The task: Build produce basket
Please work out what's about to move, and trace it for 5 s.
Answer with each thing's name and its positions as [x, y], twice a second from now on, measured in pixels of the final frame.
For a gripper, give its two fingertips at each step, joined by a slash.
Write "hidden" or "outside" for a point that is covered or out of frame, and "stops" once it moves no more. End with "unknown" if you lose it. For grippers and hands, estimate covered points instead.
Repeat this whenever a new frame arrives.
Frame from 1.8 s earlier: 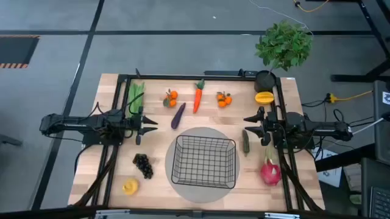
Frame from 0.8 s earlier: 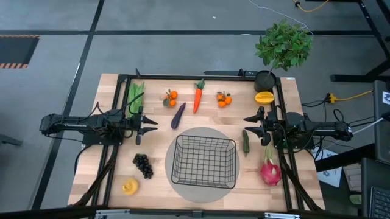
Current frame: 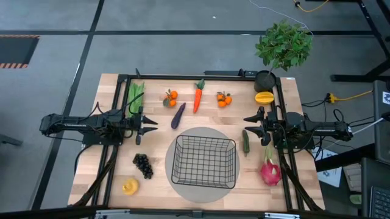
robot's right gripper: [245, 127]/[244, 120] [245, 128]/[244, 120] [245, 127]/[244, 120] [245, 128]/[244, 120] [245, 127]/[244, 119] [245, 126]/[244, 119] [245, 126]/[244, 120] [249, 131]/[246, 127] [251, 116]/[256, 112] [244, 137]/[252, 134] [243, 142]/[250, 139]

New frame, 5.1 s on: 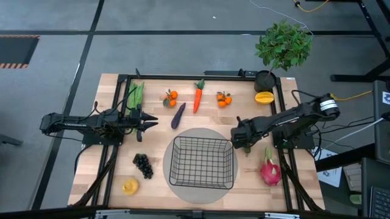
green cucumber: [246, 142] [251, 136] [235, 116] [221, 142] [209, 156] [204, 162] stops
tangerine cluster: [224, 99] [224, 99] [224, 99] [224, 99] [224, 99] [224, 99] [224, 99] [224, 100] [224, 100] [215, 99] [207, 119]
robot's right gripper: [243, 142]/[250, 140] [251, 133]/[252, 132] [230, 118]/[231, 116] [217, 144]/[217, 141] [214, 143]/[213, 134] [215, 104]/[219, 97] [223, 94]/[228, 89] [221, 100]/[226, 95] [222, 99]/[226, 96] [217, 100]/[217, 99] [206, 117]/[206, 117]

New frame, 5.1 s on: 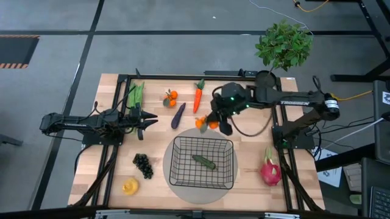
tangerine cluster: [206, 123] [201, 143] [195, 149] [197, 152] [195, 162] [190, 159] stops
robot's right gripper: [206, 123]/[206, 123] [202, 145]/[202, 144] [195, 148]/[194, 146] [197, 151]/[196, 149] [200, 153]/[198, 148] [206, 148]/[205, 143] [237, 106]/[241, 102] [259, 102]/[264, 99] [263, 98]/[268, 97] [265, 95]/[270, 94] [267, 93]/[272, 93]

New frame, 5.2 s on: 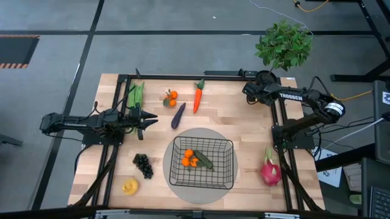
yellow star fruit: hidden [238, 111] hidden hidden [231, 119] [232, 123] [233, 124] [233, 124] [221, 126] [206, 129] [203, 136]
robot's right gripper: [265, 95]/[271, 95] [238, 106]/[243, 105] [229, 113]/[232, 110] [229, 111]/[233, 109] [232, 114]/[237, 112] [232, 115]/[236, 113] [232, 122]/[237, 120] [235, 122]/[239, 120] [234, 116]/[234, 115] [213, 111]/[213, 111] [210, 144]/[210, 144]

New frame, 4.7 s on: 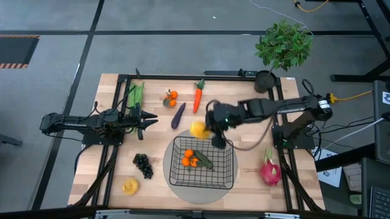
yellow star fruit: [200, 130] [205, 140] [210, 150] [214, 157] stops
pink dragon fruit: [270, 170] [270, 170] [270, 170] [270, 170] [270, 170] [270, 170] [270, 170] [270, 170] [269, 169] [260, 160] [246, 156]
robot's right gripper: [204, 130]/[204, 130] [213, 149]/[213, 149] [215, 156]/[215, 154] [216, 156]/[217, 153] [235, 151]/[236, 147] [263, 162]/[267, 159] [270, 173]/[275, 171] [271, 172]/[276, 171] [273, 171]/[273, 171] [266, 156]/[266, 156] [251, 149]/[251, 149]

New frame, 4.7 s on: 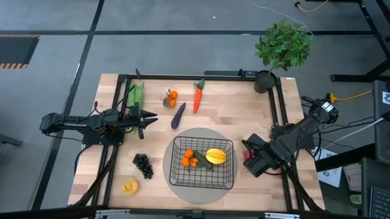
pink dragon fruit: [253, 155] [240, 157] [227, 159] [214, 162] [201, 164] [200, 169] stops
robot's left gripper: [157, 115]/[158, 118] [157, 115]/[158, 118] [157, 115]/[158, 118] [157, 115]/[158, 118] [157, 115]/[158, 118] [157, 115]/[158, 118] [157, 115]/[158, 118] [157, 115]/[158, 118] [157, 115]/[158, 118] [152, 102]/[153, 105] [163, 94]/[165, 96]
robot's right gripper: [258, 152]/[258, 152] [247, 145]/[247, 145] [226, 145]/[226, 145] [216, 149]/[216, 148] [212, 148]/[211, 142] [208, 118]/[210, 112] [209, 87]/[212, 82] [206, 80]/[208, 77] [206, 98]/[207, 94] [229, 94]/[230, 90] [235, 112]/[236, 107]

